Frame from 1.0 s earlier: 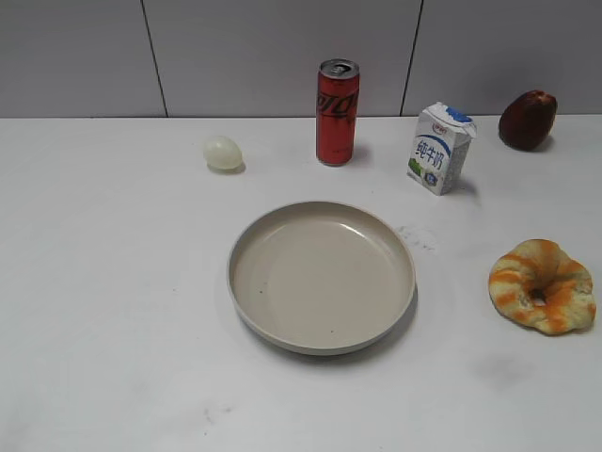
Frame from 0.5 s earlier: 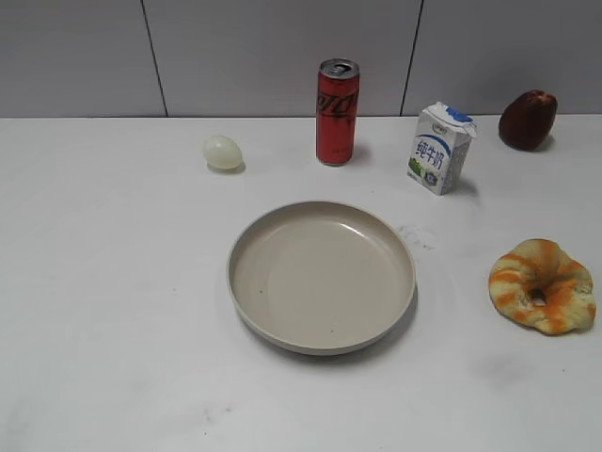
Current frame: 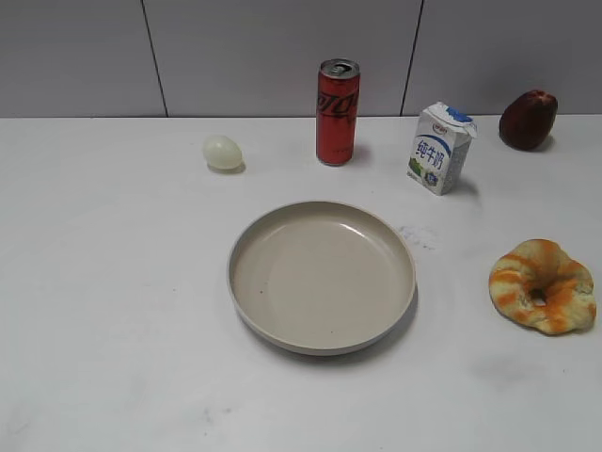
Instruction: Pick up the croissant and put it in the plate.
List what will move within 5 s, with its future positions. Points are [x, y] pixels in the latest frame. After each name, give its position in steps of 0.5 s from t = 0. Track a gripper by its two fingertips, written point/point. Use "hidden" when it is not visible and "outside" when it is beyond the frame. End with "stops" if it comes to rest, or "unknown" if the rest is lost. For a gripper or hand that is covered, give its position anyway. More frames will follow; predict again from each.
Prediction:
orange-striped ring croissant: [542, 286] [542, 286] [542, 288] [542, 289] [538, 269] [494, 246] [354, 221] [327, 270] [321, 274] stops
robot's right gripper: outside [527, 247]/[589, 249] [514, 288]/[569, 288] [521, 295]/[557, 294] [540, 263]/[561, 262] [462, 199]/[481, 195] [324, 214]/[341, 211] [309, 264]/[332, 259] [294, 213]/[339, 201] [398, 113]/[443, 110] [524, 114]/[581, 112]

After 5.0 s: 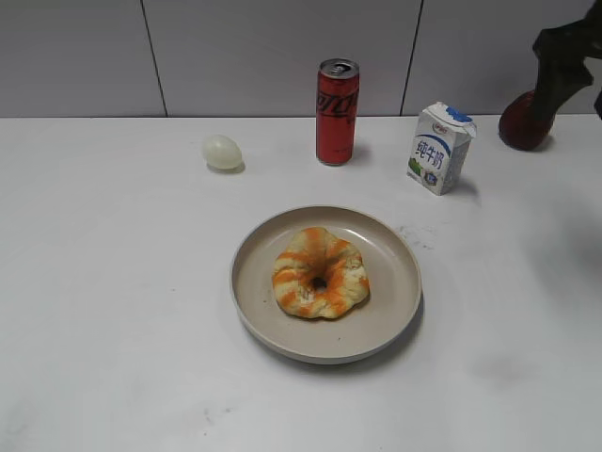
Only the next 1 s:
robot's right gripper: [531, 117]/[589, 115] outside outside

